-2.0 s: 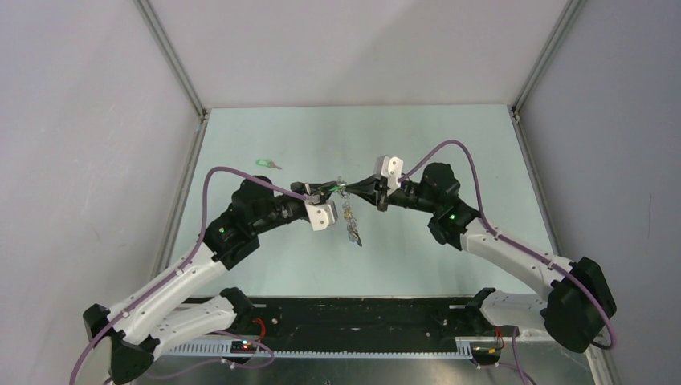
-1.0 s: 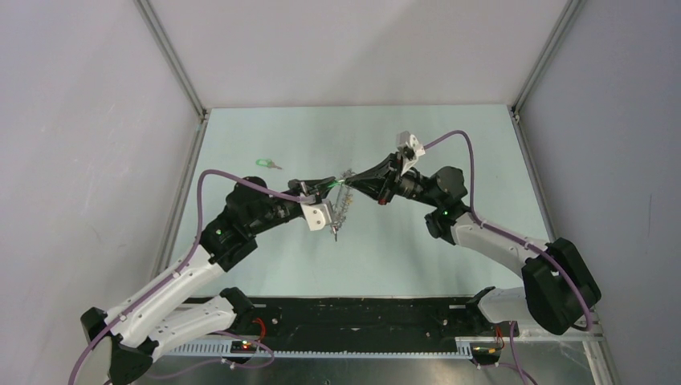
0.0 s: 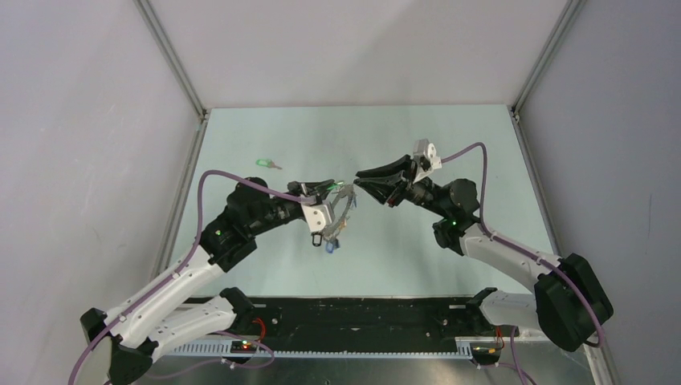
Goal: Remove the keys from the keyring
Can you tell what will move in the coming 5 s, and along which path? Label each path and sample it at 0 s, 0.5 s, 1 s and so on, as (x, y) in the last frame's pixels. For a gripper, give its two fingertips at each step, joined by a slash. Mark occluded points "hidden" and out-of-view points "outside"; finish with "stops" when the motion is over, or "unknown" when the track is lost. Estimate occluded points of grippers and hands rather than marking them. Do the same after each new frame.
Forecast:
large metal keyring with tagged keys: (339, 212) (347, 202) (336, 215) (347, 204) (358, 202) (362, 199) (362, 195) (354, 198) (355, 197) (359, 201) (357, 207)
robot's right gripper: (355, 178)/(357, 172) (346, 192)/(347, 185) (341, 192)/(343, 185) (341, 188)/(341, 188) (352, 183)/(352, 183) (356, 177)/(356, 177) (358, 170)/(358, 170) (358, 166)/(358, 166) (358, 170)/(358, 170) (356, 177)/(356, 177) (354, 186)/(354, 186)

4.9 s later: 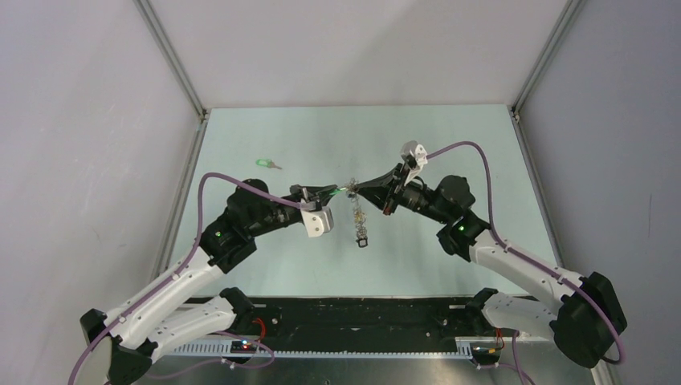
large metal keyring with tagged keys: (358, 207) (355, 206) (352, 200) (350, 189) (347, 178) (354, 179) (350, 182) (349, 184) (351, 193) (352, 201) (346, 205)
key with green tag: (339, 190) (338, 186) (335, 180) (333, 173) (331, 167) (334, 170) (336, 176) (336, 178) (335, 181) stops
robot's left gripper: (337, 188)/(337, 188) (336, 189)/(336, 189) (335, 178)/(335, 178) (331, 165)/(331, 165) (332, 166)/(332, 166) (339, 170)/(339, 170) (343, 176)/(343, 176) (339, 179)/(339, 179) (337, 179)/(337, 179) (336, 183)/(336, 183) (336, 185)/(336, 185)
robot's right gripper: (355, 186)/(355, 186) (347, 185)/(347, 185) (343, 173)/(343, 173) (345, 154)/(345, 154) (342, 152)/(342, 152) (348, 150)/(348, 150) (347, 154)/(347, 154) (347, 157)/(347, 157) (349, 164)/(349, 164) (350, 174)/(350, 174) (349, 182)/(350, 182)

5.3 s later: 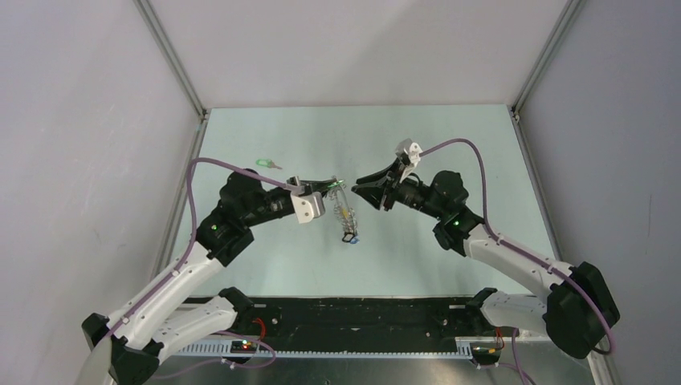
robot's right gripper: (352, 187)/(356, 181) (356, 192)/(359, 184) (351, 191)/(354, 181) (347, 191)/(351, 180) (337, 197)/(349, 180) (335, 189)/(349, 175) (354, 189)/(365, 170) (352, 195)/(355, 182) (348, 196)/(348, 192) (348, 196)/(348, 196) (344, 197)/(344, 197)

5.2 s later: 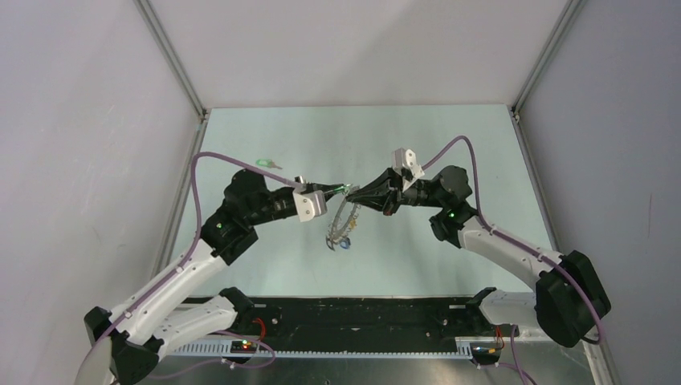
robot's right gripper: (346, 198)/(346, 198) (350, 193)/(350, 193) (354, 200)/(354, 200) (356, 199)/(356, 199) (362, 196)/(362, 196) (366, 200)/(366, 195) (368, 204)/(368, 192) (350, 199)/(352, 187) (345, 193)/(345, 189) (352, 190)/(352, 190) (363, 199)/(366, 189)

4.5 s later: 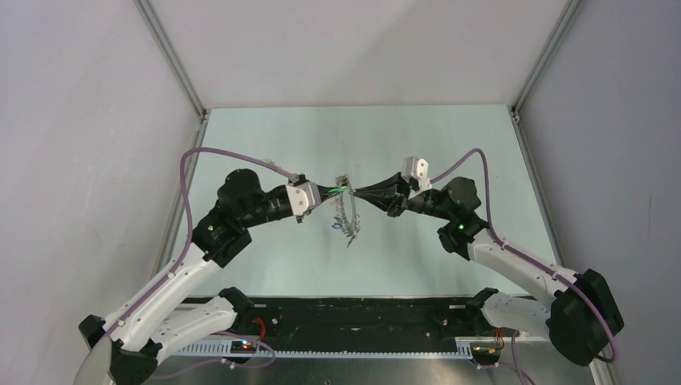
large metal keyring with tagged keys: (347, 206) (339, 206) (344, 215) (347, 222) (343, 214) (342, 212) (344, 207) (350, 207) (351, 214) (347, 217) (343, 219)
robot's right gripper: (355, 190)/(355, 190) (363, 199)/(366, 189) (350, 196)/(351, 186) (345, 201)/(345, 190) (343, 201)/(343, 192) (344, 196)/(344, 196) (351, 180)/(351, 180) (365, 173)/(366, 172) (363, 191)/(367, 181) (349, 197)/(352, 186) (343, 202)/(344, 192)

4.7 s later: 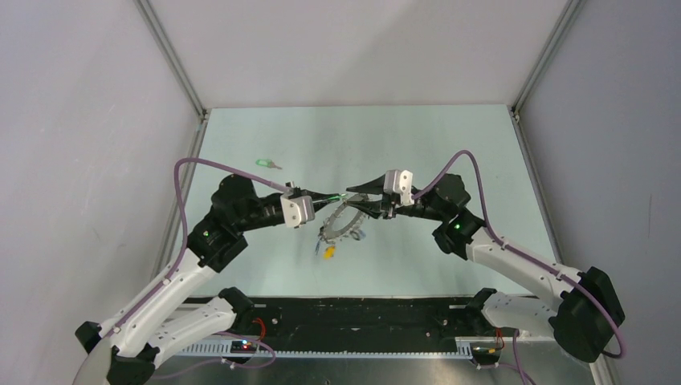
large metal keyring with tagged keys: (345, 218) (343, 220) (344, 220) (361, 200) (398, 175) (412, 183) (417, 180) (410, 155) (346, 156) (282, 156) (234, 156)
key with green tag: (335, 198) (336, 200) (335, 201) (338, 191) (339, 169) (292, 138) (266, 153) stops
robot's left gripper: (340, 198)/(340, 198) (341, 199)/(341, 199) (341, 201)/(341, 201) (339, 191)/(339, 191) (339, 173)/(339, 173) (284, 144)/(284, 144) (257, 158)/(274, 143) (257, 139)/(278, 128) (234, 172)/(256, 158) (217, 177)/(242, 162) (216, 179)/(241, 163)
robot's right gripper: (344, 201)/(346, 190) (342, 205)/(344, 194) (344, 201)/(344, 201) (366, 171)/(366, 171) (409, 156)/(409, 156) (425, 161)/(425, 161) (426, 155)/(426, 155) (421, 133)/(421, 133) (432, 125)/(432, 125) (329, 86)/(342, 79) (357, 107)/(386, 92)

